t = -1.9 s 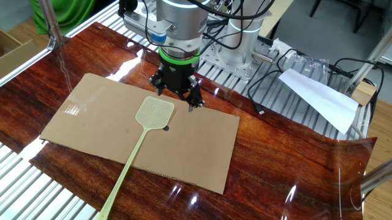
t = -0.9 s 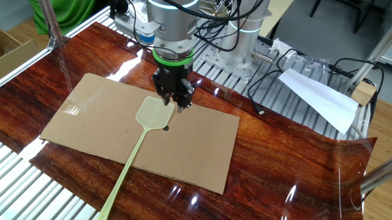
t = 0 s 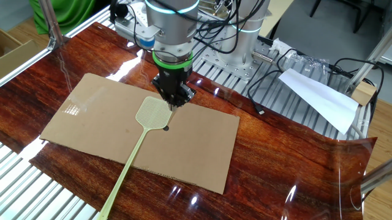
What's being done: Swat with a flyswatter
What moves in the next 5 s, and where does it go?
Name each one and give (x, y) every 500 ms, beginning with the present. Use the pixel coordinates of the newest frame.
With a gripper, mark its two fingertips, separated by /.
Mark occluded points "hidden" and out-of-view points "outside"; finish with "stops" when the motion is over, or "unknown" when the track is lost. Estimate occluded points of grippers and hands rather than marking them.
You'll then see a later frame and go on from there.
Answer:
gripper: (174, 110)/(174, 110) (169, 115)/(169, 115) (163, 121)/(163, 121) (153, 130)/(153, 130) (141, 140)/(141, 140) (137, 144)/(137, 144) stops

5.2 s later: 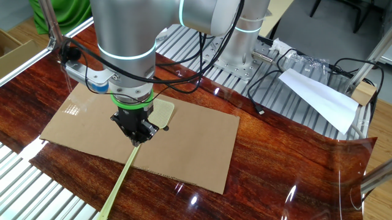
gripper: (137, 144)/(137, 144) (137, 145)/(137, 145) (137, 145)/(137, 145) (137, 144)/(137, 144) (137, 145)/(137, 145) (137, 145)/(137, 145) (133, 151)/(133, 151) (127, 160)/(127, 160) (123, 168)/(123, 168) (116, 176)/(116, 176) (111, 183)/(111, 183)

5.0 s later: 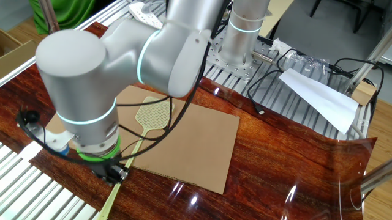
gripper: (111, 183)/(111, 183) (112, 191)/(112, 191) (112, 191)/(112, 191) (115, 194)/(109, 191) (117, 196)/(105, 190) (118, 195)/(106, 189) (118, 194)/(107, 188) (112, 193)/(111, 193) stops

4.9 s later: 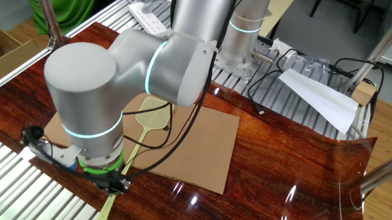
pale green flyswatter: (135, 152) (135, 152) (135, 152) (135, 152) (135, 152) (135, 152) (135, 152) (137, 155) (140, 157) stops
gripper: (112, 192)/(112, 192) (112, 192)/(112, 192) (111, 201)/(106, 199) (112, 203)/(106, 199) (110, 207)/(104, 203) (115, 209)/(104, 202) (116, 212)/(104, 205) (115, 213)/(104, 206) (112, 211)/(107, 207) (111, 212)/(106, 209) (111, 209)/(106, 206)

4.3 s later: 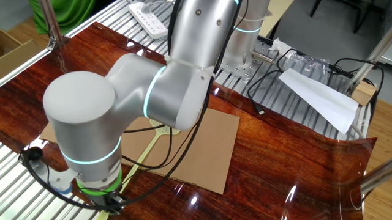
pale green flyswatter: (141, 158) (140, 158) (138, 158) (135, 159) (133, 159) (131, 158) (129, 158) (130, 158) (130, 158) (130, 160) (129, 161)
gripper: (112, 212)/(106, 209) (111, 210)/(106, 207) (109, 207)/(104, 203) (107, 202)/(101, 198) (104, 200)/(99, 196) (105, 193)/(99, 190) (103, 193)/(97, 190) (104, 193)/(98, 189) (104, 193)/(98, 189) (104, 190)/(97, 186) (101, 193)/(95, 189)

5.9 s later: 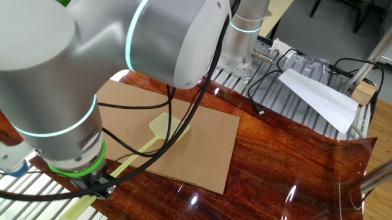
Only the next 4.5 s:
pale green flyswatter: (127, 163) (124, 163) (121, 163) (123, 164) (126, 164) (128, 164) (128, 164) (123, 163) (119, 158) (116, 156)
gripper: (101, 193)/(94, 189) (102, 190)/(96, 186) (96, 194)/(89, 190) (98, 191)/(92, 187) (98, 196)/(91, 191) (101, 196)/(95, 192) (101, 195)/(95, 190) (95, 194)/(89, 189) (94, 185)/(88, 181) (91, 183)/(84, 178)

